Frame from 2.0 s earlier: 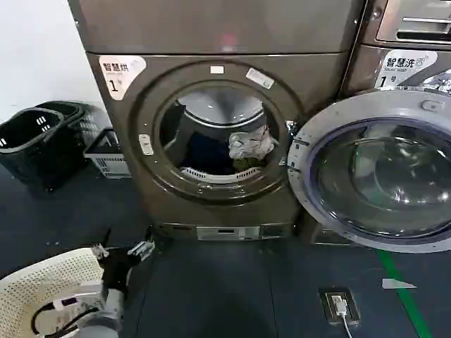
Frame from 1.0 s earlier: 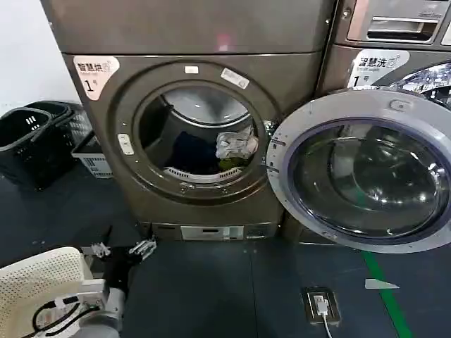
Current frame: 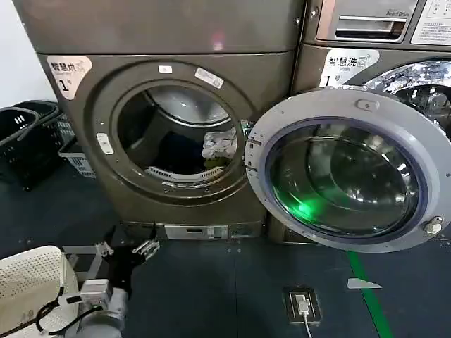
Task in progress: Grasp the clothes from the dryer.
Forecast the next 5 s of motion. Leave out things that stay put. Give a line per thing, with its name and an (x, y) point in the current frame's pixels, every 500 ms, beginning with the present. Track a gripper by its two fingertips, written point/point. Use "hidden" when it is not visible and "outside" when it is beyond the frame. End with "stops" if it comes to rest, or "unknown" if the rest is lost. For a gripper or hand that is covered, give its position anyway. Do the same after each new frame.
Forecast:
navy blue garment: (181, 154) (180, 154) (178, 156) (176, 162) (173, 169) (170, 174) stops
robot's left gripper: (116, 228)/(147, 226) (118, 229)/(149, 227) (121, 228)/(151, 227) (123, 227)/(153, 226) (123, 227)/(153, 227) (121, 227)/(151, 226) (124, 222)/(154, 222) (137, 195)/(164, 195) (155, 165)/(179, 165) (164, 143)/(186, 142) (174, 131)/(194, 132)

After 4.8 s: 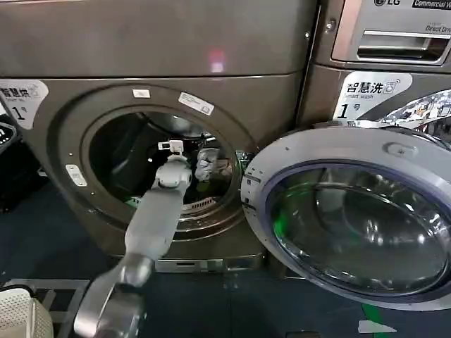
robot's left gripper: (170, 134)/(190, 133) (186, 135)/(204, 140) (202, 155)/(213, 169) (198, 169)/(200, 187) (181, 172)/(181, 190) (173, 180)/(173, 198) (173, 187)/(173, 204) (175, 193)/(175, 210) (175, 201)/(175, 201) (176, 197)/(176, 197) (187, 183)/(187, 183)

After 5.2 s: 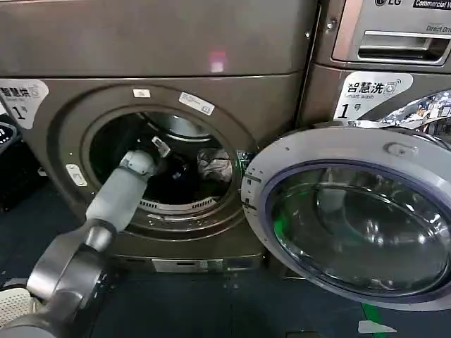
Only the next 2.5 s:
navy blue garment: (181, 174) (189, 161) (194, 151) (196, 150) stops
robot's left gripper: (189, 173)/(189, 173) (192, 138)/(192, 138) (184, 111)/(184, 111) (169, 110)/(169, 110) (171, 114)/(171, 114) (171, 114)/(171, 114)

